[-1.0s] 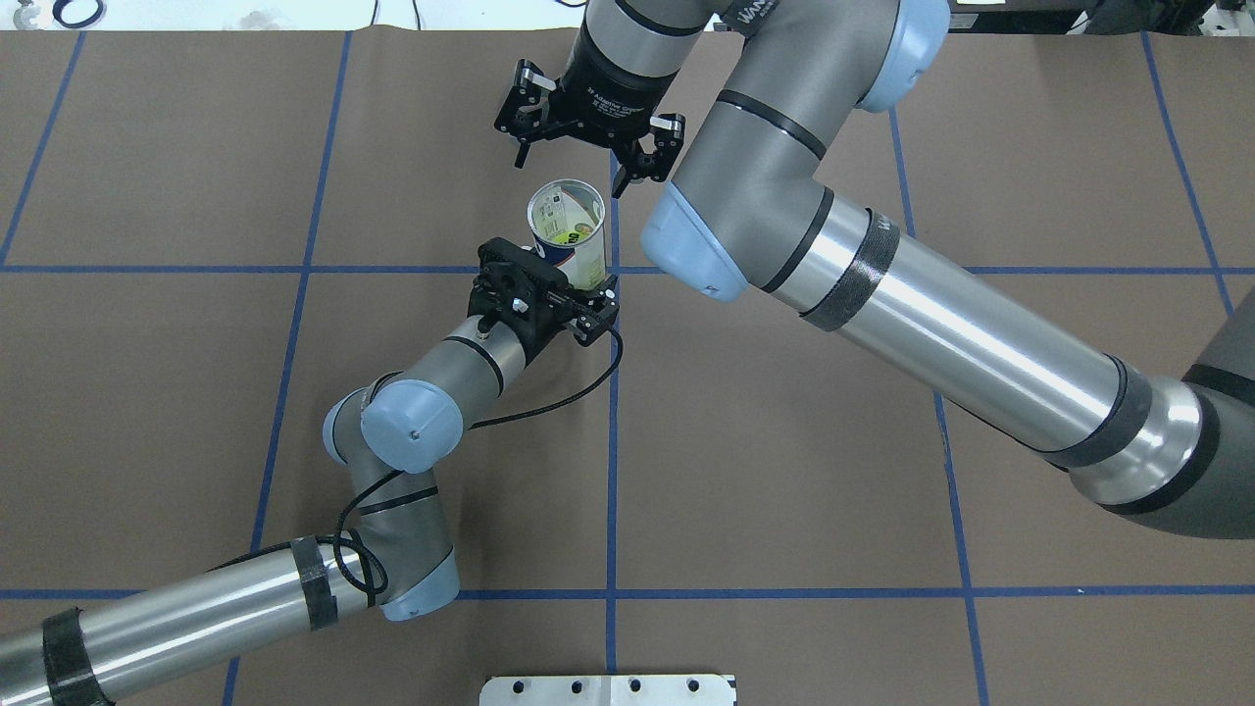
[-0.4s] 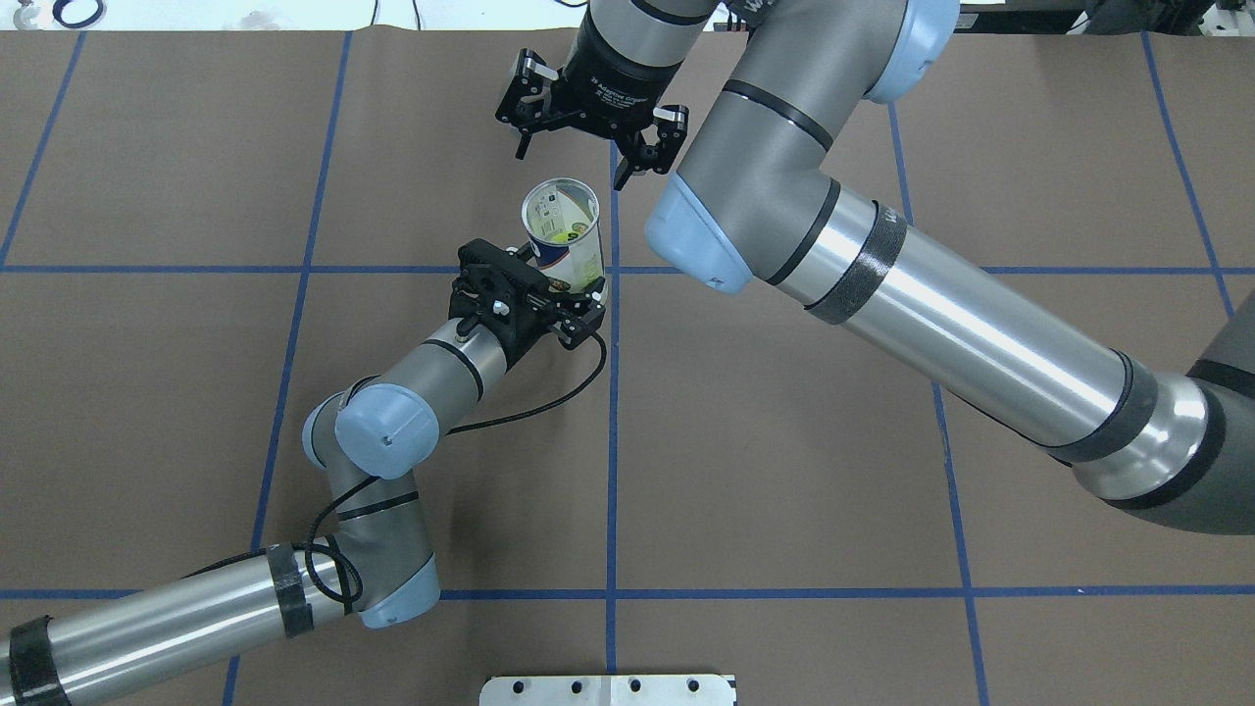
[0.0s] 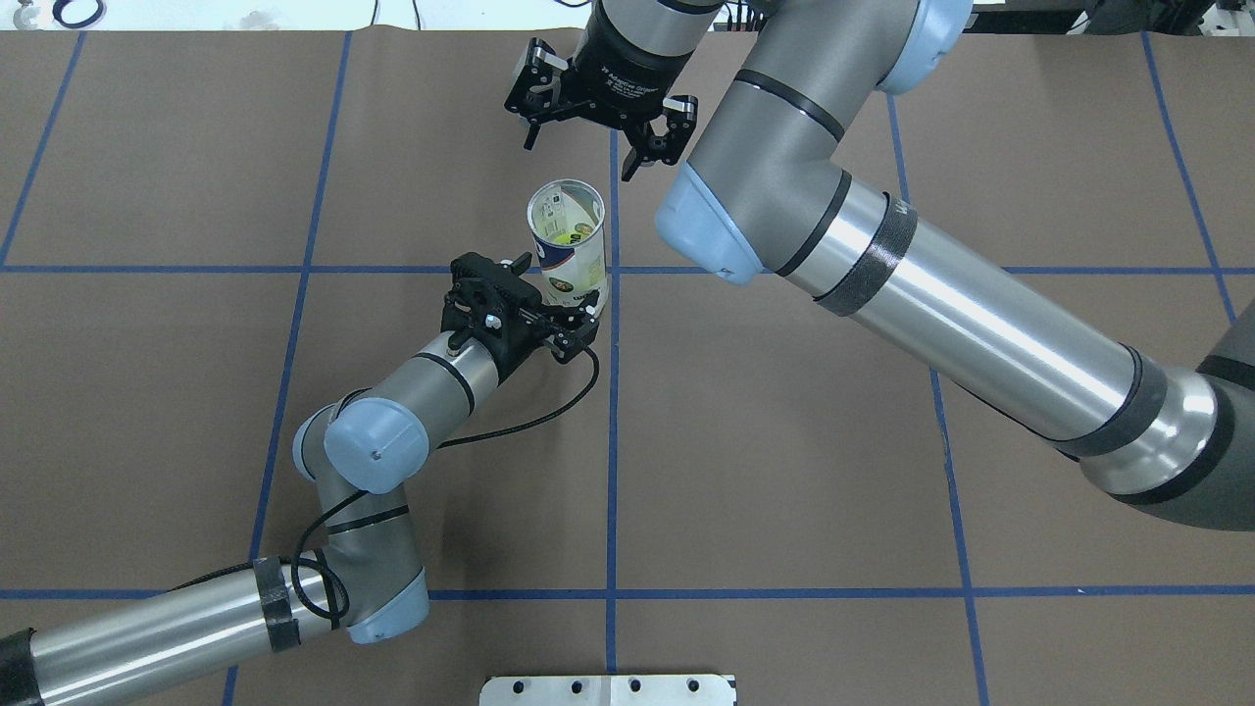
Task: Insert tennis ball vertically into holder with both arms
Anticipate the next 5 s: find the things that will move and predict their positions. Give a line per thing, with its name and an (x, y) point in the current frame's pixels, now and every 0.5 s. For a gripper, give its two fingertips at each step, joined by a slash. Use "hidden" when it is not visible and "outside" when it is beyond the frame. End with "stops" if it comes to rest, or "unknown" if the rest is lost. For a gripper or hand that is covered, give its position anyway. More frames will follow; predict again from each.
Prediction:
robot's left gripper: (533, 259)/(594, 295) (528, 305)/(588, 343) (502, 347)/(561, 391) (418, 294)/(481, 341) (170, 138)/(245, 173) outside/(33, 136) outside outside outside outside outside
robot's right gripper: (535, 145)/(623, 174) (543, 136)/(630, 165) (574, 104)/(660, 136) (731, 83)/(808, 102) (941, 85)/(1010, 84) (1058, 126)/(1125, 120) (1117, 183)/(1182, 175) (1220, 218)/outside outside outside outside

